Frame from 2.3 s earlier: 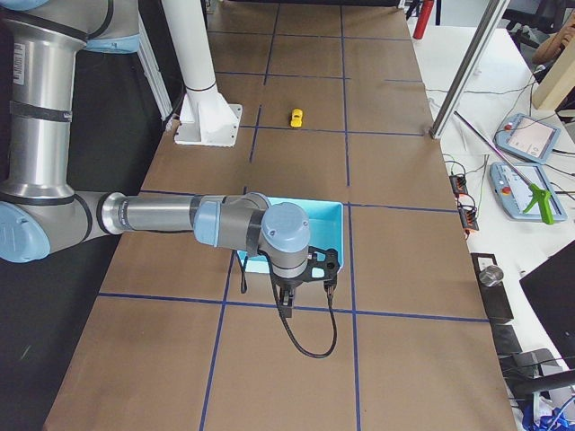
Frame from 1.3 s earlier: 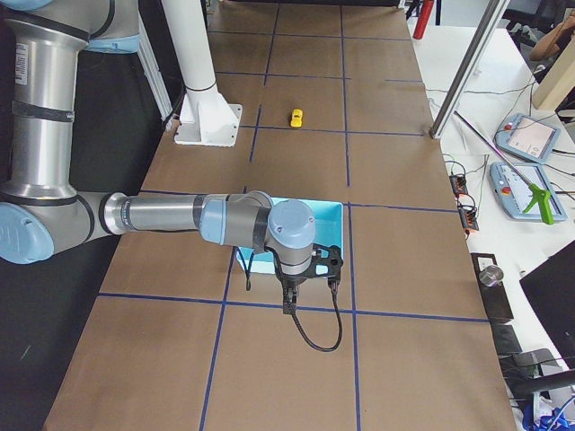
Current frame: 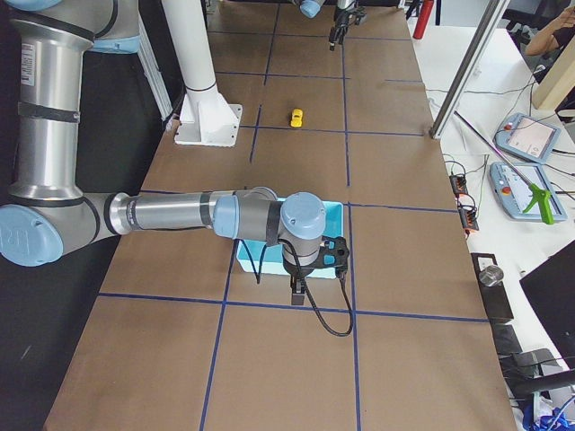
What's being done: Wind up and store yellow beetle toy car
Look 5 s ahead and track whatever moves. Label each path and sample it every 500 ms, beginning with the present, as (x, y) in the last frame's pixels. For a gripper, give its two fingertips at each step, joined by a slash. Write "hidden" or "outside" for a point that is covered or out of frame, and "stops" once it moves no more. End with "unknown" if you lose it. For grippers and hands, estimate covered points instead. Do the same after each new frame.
robot's left gripper: (339, 47)/(331, 52) (336, 63)/(324, 67) (327, 75)/(313, 79) (308, 91)/(292, 94) (305, 104)/(285, 106) (313, 109)/(293, 108) (310, 116)/(291, 115) (306, 121)/(287, 120) (303, 122)/(286, 122) (301, 123)/(290, 123) (312, 125)/(301, 125)
robot's right gripper: (298, 266)/(297, 298) (299, 264)/(299, 297) (302, 261)/(302, 293) (303, 259)/(304, 291) (310, 252)/(312, 283) (310, 251)/(313, 281) (310, 250)/(313, 281) (311, 249)/(314, 279) stops

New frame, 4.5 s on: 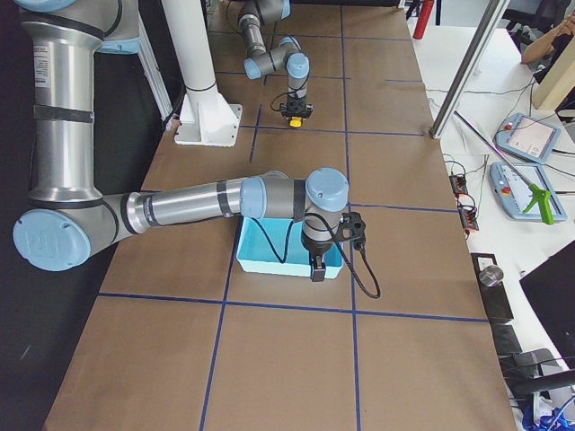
yellow beetle toy car: (296, 119) (301, 121) (307, 123) (311, 124) (313, 124) (313, 124) (314, 124) (316, 121) (318, 118) (316, 115) (315, 112)
robot's left gripper: (301, 123)/(290, 123) (312, 125)/(301, 125) (317, 128)/(306, 128) (316, 131)/(305, 131) (318, 131)/(307, 130) (318, 130)/(307, 130) (319, 130)/(308, 130) (320, 129)/(309, 129) (322, 125)/(312, 124) (321, 123)/(311, 123) (318, 118)/(307, 117)
robot's right gripper: (311, 246)/(315, 277) (310, 245)/(314, 275) (311, 244)/(315, 274) (310, 240)/(313, 270) (308, 232)/(311, 262) (303, 220)/(304, 249) (303, 217)/(304, 246) (301, 227)/(300, 257) (309, 230)/(311, 258) (312, 234)/(317, 263) (314, 233)/(319, 262)

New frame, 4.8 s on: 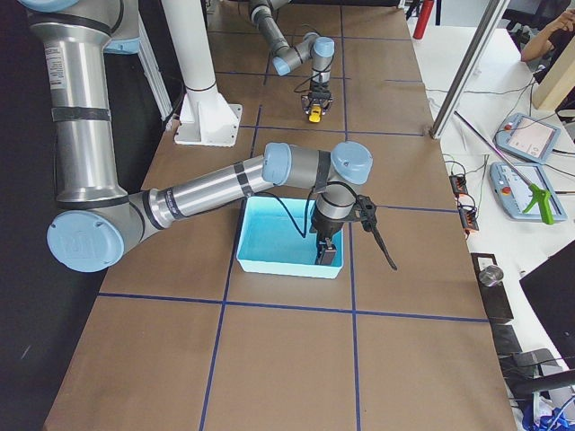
yellow beetle toy car: (315, 113) (314, 110) (313, 107) (313, 105) (313, 102) (313, 102) (312, 102) (304, 125) (293, 159) (286, 182) (282, 200)
robot's left gripper: (319, 120)/(308, 119) (317, 116)/(306, 115) (318, 113)/(307, 113) (318, 109)/(308, 109) (318, 108)/(308, 108) (317, 106)/(307, 106) (316, 106)/(305, 106) (319, 105)/(301, 105) (321, 103)/(304, 103) (329, 91)/(312, 93) (337, 76)/(321, 79)
robot's right gripper: (313, 234)/(318, 262) (315, 232)/(320, 261) (315, 231)/(321, 260) (316, 230)/(321, 259) (316, 229)/(321, 257) (316, 228)/(322, 257) (319, 225)/(325, 254) (319, 225)/(325, 254) (320, 225)/(326, 253) stops

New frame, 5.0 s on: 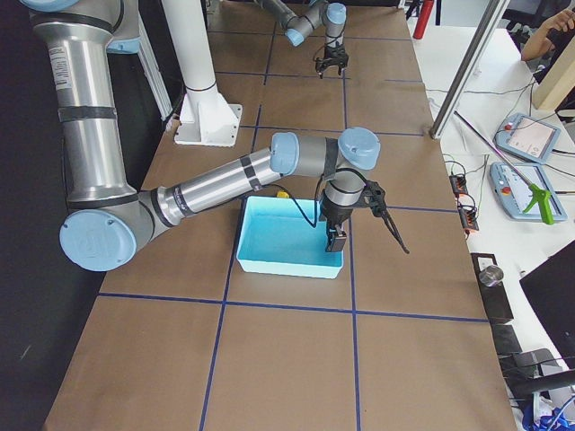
robot's left gripper: (337, 76)/(321, 79) (344, 61)/(328, 65) (343, 46)/(329, 51) (337, 18)/(328, 24) (325, 5)/(322, 12) outside stops
robot's right gripper: (322, 222)/(329, 250) (326, 217)/(334, 244) (332, 202)/(343, 227) (320, 183)/(336, 204) (306, 172)/(327, 188) (294, 171)/(318, 181) (281, 173)/(305, 179) (272, 183)/(295, 188) (272, 197)/(295, 201) (273, 199)/(291, 202) (275, 192)/(285, 194)

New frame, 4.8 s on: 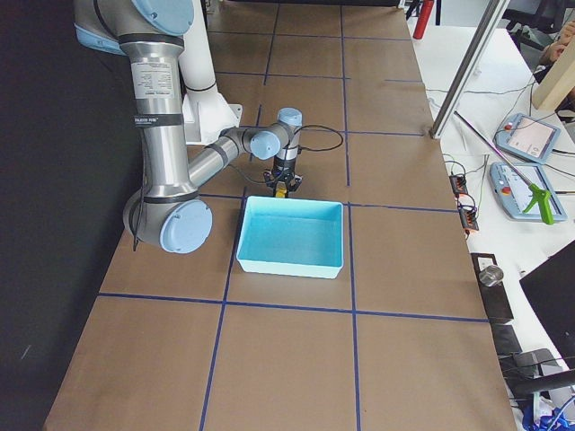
yellow beetle toy car: (280, 197) (283, 194) (285, 192) (288, 224) (290, 236) (290, 239) (291, 242) (291, 242) (291, 242) (291, 242) hidden
robot's right gripper: (275, 196)/(286, 198) (277, 179)/(289, 182) (280, 187)/(292, 189) (280, 222)/(293, 224) (283, 238)/(296, 240) (285, 237)/(297, 239) (279, 225)/(304, 230) (285, 233)/(311, 247) (295, 253)/(306, 283) (301, 266)/(296, 298) (299, 284)/(292, 316)

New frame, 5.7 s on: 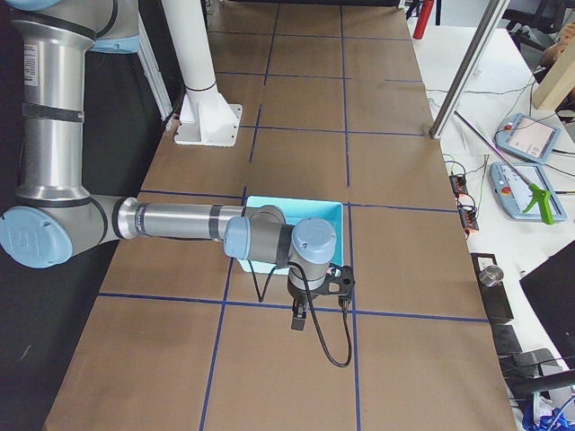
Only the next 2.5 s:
robot's right gripper: (302, 290)/(298, 323) (302, 283)/(297, 316) (296, 272)/(289, 304) (294, 282)/(286, 315) stops

